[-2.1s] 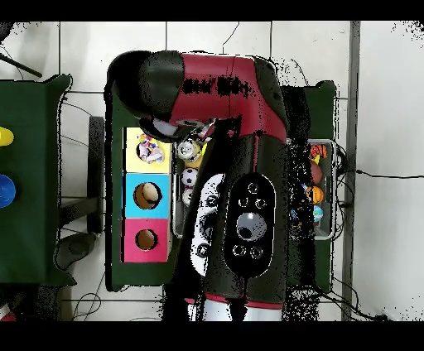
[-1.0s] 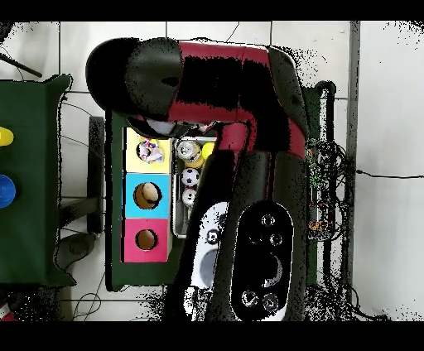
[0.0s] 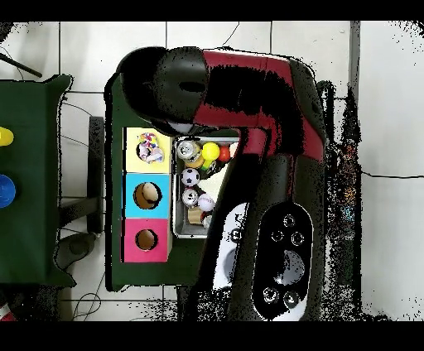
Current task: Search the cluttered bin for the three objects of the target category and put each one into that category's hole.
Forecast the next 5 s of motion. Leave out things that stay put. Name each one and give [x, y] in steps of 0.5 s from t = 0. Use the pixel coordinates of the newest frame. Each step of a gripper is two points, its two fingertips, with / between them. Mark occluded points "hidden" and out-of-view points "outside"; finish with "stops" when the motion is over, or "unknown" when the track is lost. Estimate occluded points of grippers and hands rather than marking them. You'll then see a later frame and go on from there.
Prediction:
gripper: [204, 101]/[220, 111] [202, 98]/[218, 108] [199, 100]/[214, 110] [197, 106]/[213, 115] [196, 104]/[212, 113] [196, 104]/[212, 113] [195, 104]/[211, 113] [194, 103]/[209, 112] [191, 103]/[207, 112] stops

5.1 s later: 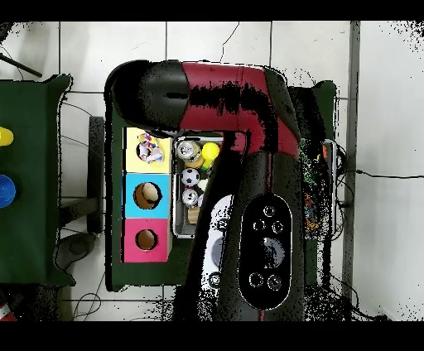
gripper: [190, 99]/[206, 108] [188, 99]/[204, 107] [187, 99]/[203, 107] [191, 101]/[199, 105] [194, 100]/[194, 100] [189, 101]/[189, 101] [181, 110]/[181, 110] [175, 119]/[175, 119] [172, 119]/[172, 119] [173, 122]/[173, 122] [173, 126]/[173, 126]

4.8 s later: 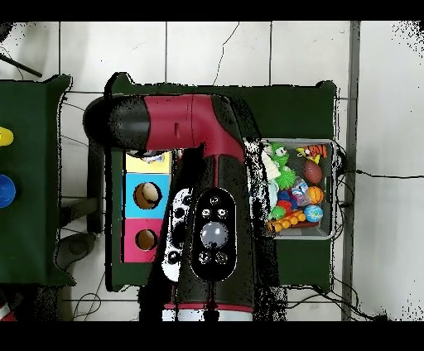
gripper: [173, 125]/[173, 125] [168, 131]/[168, 131] [163, 134]/[163, 134] [165, 133]/[165, 133] [166, 131]/[166, 131] [163, 129]/[163, 129] [159, 132]/[159, 132] [156, 134]/[156, 134] [160, 137]/[160, 137] [161, 139]/[161, 139] [157, 141]/[157, 141]

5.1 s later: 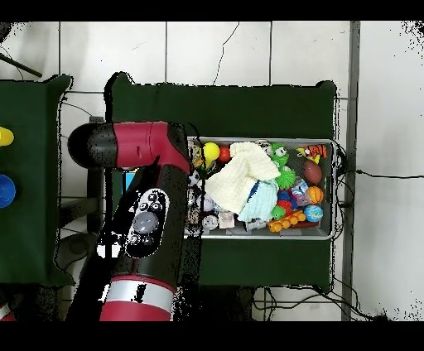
gripper: [157, 141]/[157, 141] [151, 142]/[151, 142] [144, 146]/[144, 146] [142, 149]/[142, 149] [140, 152]/[140, 152] [138, 153]/[138, 153] [144, 150]/[144, 150] [152, 145]/[152, 145] stops

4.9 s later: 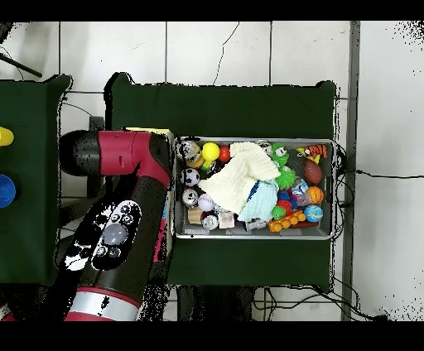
gripper: [150, 145]/[150, 145] [150, 145]/[150, 145] [147, 146]/[147, 146] [144, 148]/[144, 148] [143, 151]/[143, 151] [142, 154]/[142, 154] [141, 154]/[141, 154] [142, 154]/[142, 154] [143, 154]/[143, 154] stops

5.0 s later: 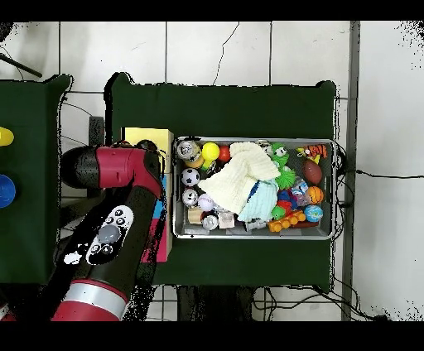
gripper: [145, 153]/[145, 153] [145, 153]/[145, 153] [145, 153]/[145, 153] [146, 155]/[146, 155] [146, 156]/[146, 156] [146, 156]/[146, 156] [146, 157]/[146, 157] [144, 158]/[144, 158] [138, 160]/[138, 160] [134, 173]/[134, 173] [143, 177]/[143, 177]

